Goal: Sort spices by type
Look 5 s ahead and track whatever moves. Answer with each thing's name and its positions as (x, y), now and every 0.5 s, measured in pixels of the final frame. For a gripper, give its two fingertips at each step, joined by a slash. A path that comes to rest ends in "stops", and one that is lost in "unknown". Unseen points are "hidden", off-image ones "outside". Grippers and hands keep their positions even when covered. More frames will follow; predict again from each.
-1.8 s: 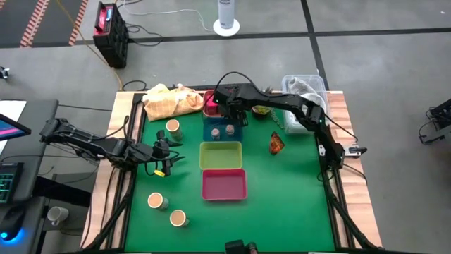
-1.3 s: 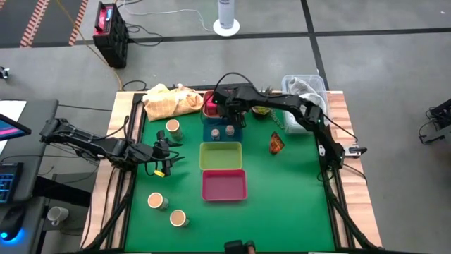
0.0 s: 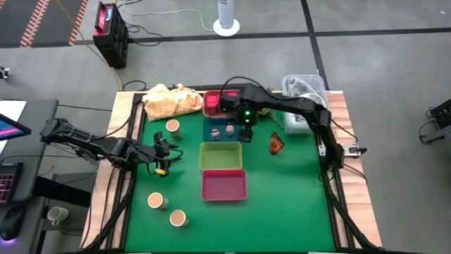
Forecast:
orange-red spice packet: (276, 143) (276, 143) (276, 144) (268, 144) (238, 144) (224, 151) (223, 153) (228, 154) stops
robot's left gripper: (180, 148)/(181, 158) (181, 148)/(183, 158) (182, 147)/(184, 158) (182, 147)/(184, 157) (177, 136)/(180, 146) (176, 136)/(180, 146) (175, 139)/(178, 149) (175, 140)/(178, 149) (176, 135)/(179, 145) (173, 122)/(179, 132) (172, 116)/(179, 130)
robot's right gripper: (246, 136)/(250, 124) (263, 137)/(271, 127) (273, 146)/(282, 137) (273, 145)/(273, 144) (240, 143)/(240, 142) (227, 153)/(227, 153) (225, 155)/(225, 154) (229, 155)/(229, 153) (226, 157)/(226, 148) (226, 148)/(225, 138) (230, 135)/(229, 124)

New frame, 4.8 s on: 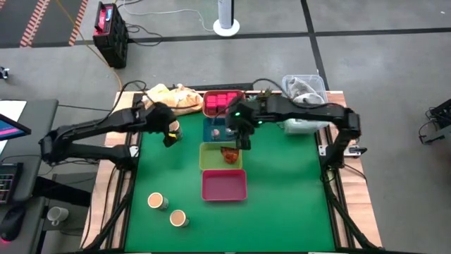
spice jar with cream lid: (174, 129) (174, 129) (175, 130) (181, 142) (194, 167) (212, 190) (211, 185) stops
robot's left gripper: (173, 119)/(179, 132) (172, 118)/(179, 131) (176, 127)/(180, 136) (174, 133)/(175, 144) (193, 161)/(193, 174) (213, 182)/(210, 197) (217, 178)/(213, 191) (217, 176)/(213, 192) (208, 197)/(199, 215) (192, 209)/(183, 228) (190, 213)/(180, 231)
robot's right gripper: (230, 138)/(229, 128) (232, 141)/(232, 130) (233, 149)/(232, 139) (233, 149)/(233, 138) (236, 142)/(238, 132) (252, 136)/(254, 128) (256, 141)/(258, 133) stops

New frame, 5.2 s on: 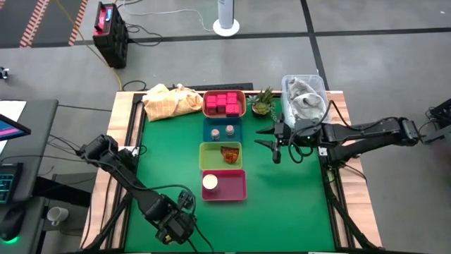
spice jar with cream lid: hidden hidden hidden (209, 210) (228, 185) (230, 177) hidden (230, 183) stops
robot's left gripper: (188, 211)/(178, 228) (185, 209)/(176, 224) (189, 211)/(182, 224) (213, 206)/(206, 220) (229, 173)/(225, 187) (228, 172)/(224, 185) (228, 174)/(222, 190) (216, 174)/(210, 193) (175, 191)/(170, 210) (160, 191)/(155, 209) (158, 193)/(153, 209)

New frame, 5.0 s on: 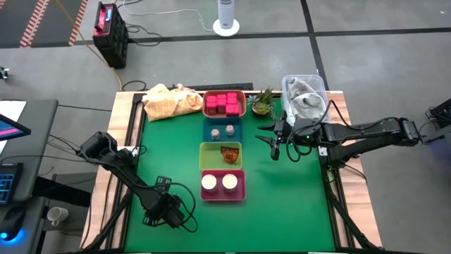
robot's left gripper: (158, 194)/(153, 208) (162, 190)/(156, 203) (183, 182)/(177, 195) (190, 174)/(183, 186) (202, 175)/(195, 187) (207, 176)/(200, 188) (208, 176)/(199, 191) (206, 167)/(198, 184) (199, 160)/(196, 178) (193, 151)/(193, 169) (186, 152)/(187, 168)
robot's right gripper: (255, 136)/(257, 128) (255, 136)/(257, 128) (255, 136)/(257, 128) (255, 136)/(257, 128) (255, 136)/(257, 128) (255, 136)/(257, 128) (255, 136)/(257, 128) (255, 136)/(257, 128) (270, 139)/(271, 131) (296, 139)/(296, 131) (295, 140)/(295, 133)

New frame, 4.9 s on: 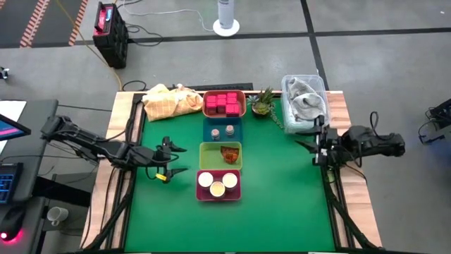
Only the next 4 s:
robot's left gripper: (188, 152)/(188, 168) (185, 151)/(185, 168) (183, 152)/(182, 169) stops

